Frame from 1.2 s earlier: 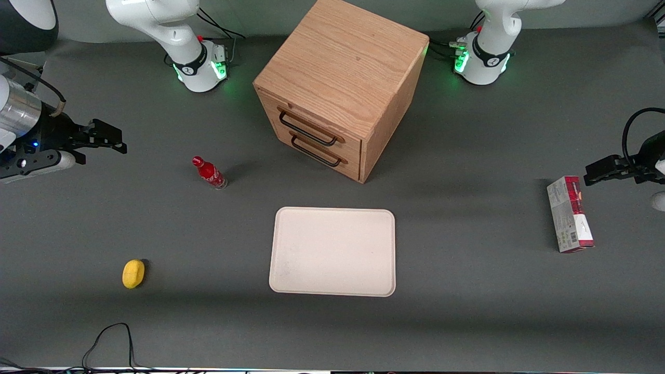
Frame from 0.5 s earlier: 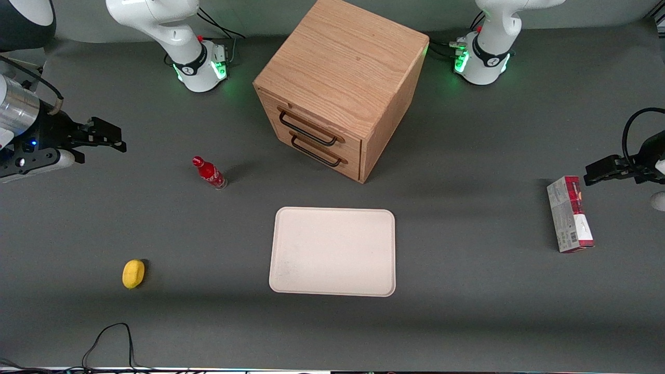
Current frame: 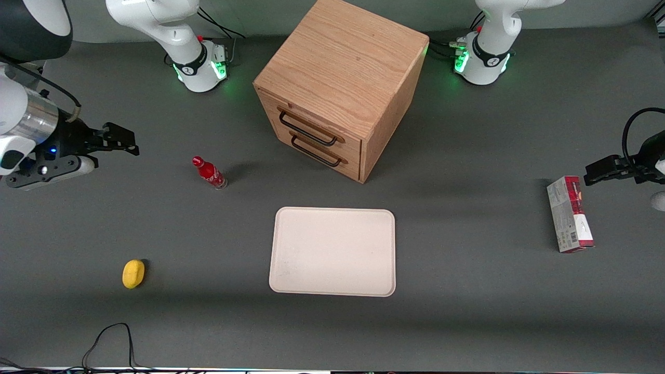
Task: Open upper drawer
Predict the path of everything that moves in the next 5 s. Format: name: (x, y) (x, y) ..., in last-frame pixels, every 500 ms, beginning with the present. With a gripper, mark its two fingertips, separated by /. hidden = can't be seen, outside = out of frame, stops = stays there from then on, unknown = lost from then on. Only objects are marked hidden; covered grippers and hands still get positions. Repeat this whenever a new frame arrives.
upper wooden drawer with black handle: (335, 88) (335, 88) (335, 88) (335, 88) (335, 88) (335, 88) (335, 88) (334, 90) (326, 102) (319, 114) (312, 126)
gripper: (100, 163)/(137, 152) (175, 174)/(209, 155) (242, 183)/(271, 159) (278, 168)/(299, 139) (293, 161)/(310, 132) (293, 159)/(309, 131) (293, 163)/(309, 136) (292, 166)/(308, 139) (279, 179)/(295, 151) (272, 189)/(289, 161) (263, 200)/(281, 172)

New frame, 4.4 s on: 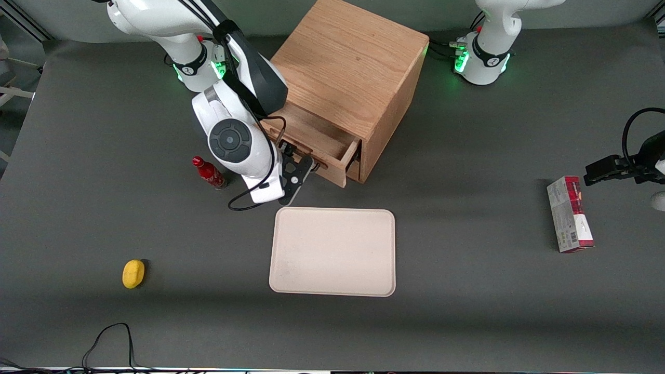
upper wooden drawer with black handle: (320, 112) (313, 124) (305, 136) (298, 147) (291, 158) (286, 167) stops
gripper: (273, 188)/(290, 160) (265, 198)/(282, 170) (255, 215)/(274, 187) (247, 230)/(266, 202) (238, 240)/(258, 211) (227, 247)/(247, 219) (228, 250)/(247, 221) (227, 250)/(247, 221) (215, 236)/(235, 205) (154, 225)/(182, 194) (112, 187)/(147, 170)

